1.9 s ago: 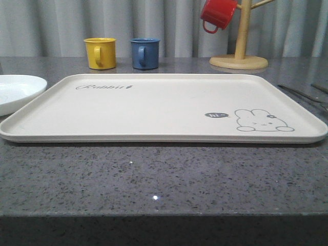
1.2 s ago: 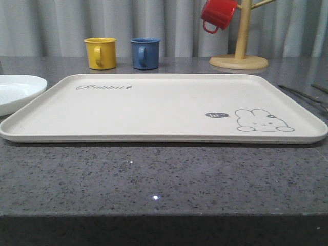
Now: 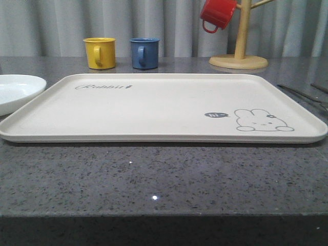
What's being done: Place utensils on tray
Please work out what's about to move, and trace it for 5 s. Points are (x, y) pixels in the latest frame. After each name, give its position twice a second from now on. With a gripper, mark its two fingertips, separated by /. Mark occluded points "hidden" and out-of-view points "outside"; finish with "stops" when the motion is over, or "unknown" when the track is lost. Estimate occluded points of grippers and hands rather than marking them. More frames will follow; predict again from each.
white plate: (8, 94) (8, 94) (8, 94) (8, 94) (5, 93) (46, 31) (101, 68) (106, 97) (105, 105) stops
robot's left gripper: outside outside outside outside outside outside (65, 65)/(65, 65) (63, 77)/(64, 77) (56, 89)/(71, 86) (39, 6)/(59, 7) outside

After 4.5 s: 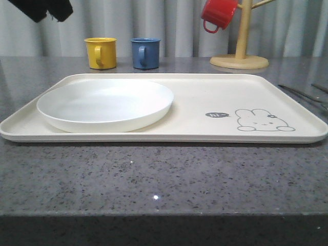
metal fork: (311, 98) (311, 98) (311, 98) (311, 98) (311, 98) (311, 98) (300, 88) (270, 63) (236, 85) (218, 106) (216, 107)
robot's left gripper: (39, 5)/(59, 7) outside outside outside outside outside outside outside outside stops
robot's right gripper: outside outside outside outside outside (311, 101)/outside (325, 101)/outside (306, 60)/(311, 59) (224, 91)/(228, 90) (217, 100)/(222, 100) (216, 61)/(234, 60)

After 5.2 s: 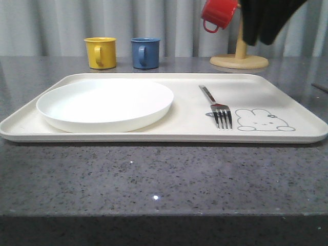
metal chopsticks: (322, 89) (322, 89) (322, 89) (323, 89) (290, 84) (261, 93) (245, 110) stops
robot's right gripper: (255, 38)/(273, 37) outside outside outside outside (252, 96)/(261, 99) (246, 99)/(263, 103) outside outside outside outside

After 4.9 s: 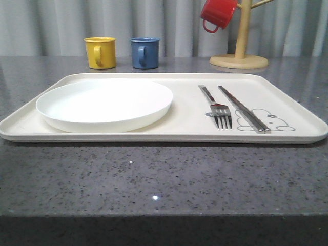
metal spoon: hidden (314, 60) (285, 88) (275, 106) stops
robot's right gripper: outside (323, 62)/(327, 63) (275, 84)/(279, 85) (267, 97)/(281, 100) (272, 41)/(288, 44) outside outside outside outside stops

